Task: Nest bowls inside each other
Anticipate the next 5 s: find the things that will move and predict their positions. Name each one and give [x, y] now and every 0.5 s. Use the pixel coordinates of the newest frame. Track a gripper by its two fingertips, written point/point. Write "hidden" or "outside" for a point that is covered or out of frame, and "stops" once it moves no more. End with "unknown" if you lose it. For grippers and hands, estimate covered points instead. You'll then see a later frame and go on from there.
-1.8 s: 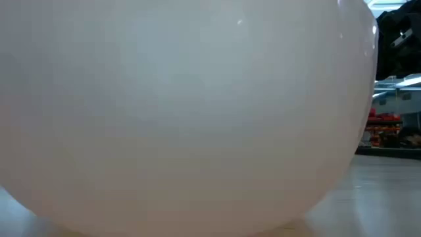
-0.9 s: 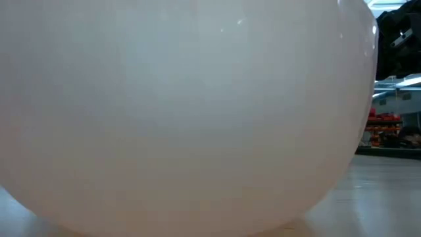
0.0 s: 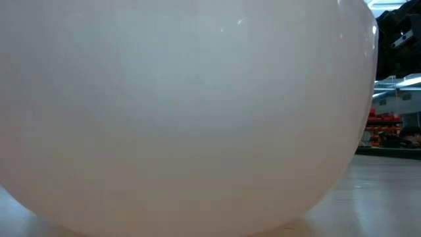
right gripper: [322, 82]/[332, 82] [319, 71]/[329, 71] [312, 59]/[322, 59] [306, 49]/[316, 49] outside outside outside outside outside outside outside

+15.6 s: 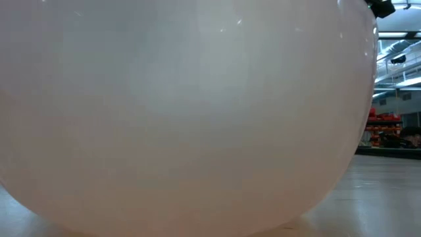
pink bowl: [175, 105] [175, 105] [161, 104] [125, 105] [99, 92] [112, 29] [201, 3] [227, 27] [232, 60] [238, 93] [236, 93]

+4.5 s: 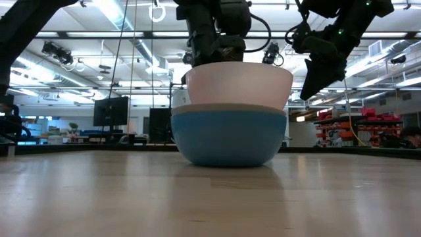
pink bowl: [238, 93] [236, 93] [232, 107] [230, 117] [230, 117] [230, 117] [230, 117] [231, 114] [232, 107] stops
left gripper: [211, 105]/[214, 104] [211, 107]/[214, 106] [206, 108]/[215, 107] [202, 103]/[215, 102] [197, 91]/[209, 90] [191, 75]/[200, 74] [186, 62]/[192, 61] [186, 62]/[192, 61] [186, 61]/[192, 60] [187, 57]/[192, 56] [189, 54]/[194, 53]
right gripper: [300, 98]/[304, 101] [299, 98]/[303, 100] [299, 97]/[303, 100] [298, 97]/[302, 100] [285, 91]/[289, 93] [264, 80]/[268, 84] [242, 76]/[246, 80] [222, 92]/[226, 95] [221, 91]/[226, 94] [237, 81]/[242, 85] [255, 94]/[261, 98]

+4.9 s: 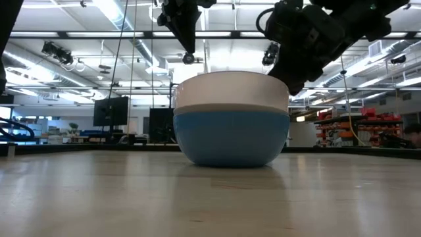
left gripper: [189, 54]/[194, 53] [189, 54]/[195, 53] [198, 51]/[203, 51] [198, 24]/[202, 23] outside outside outside outside outside outside outside
right gripper: [255, 93]/[261, 97] [257, 97]/[262, 101] [241, 87]/[246, 91] [241, 32]/[245, 36] outside outside outside outside outside outside outside

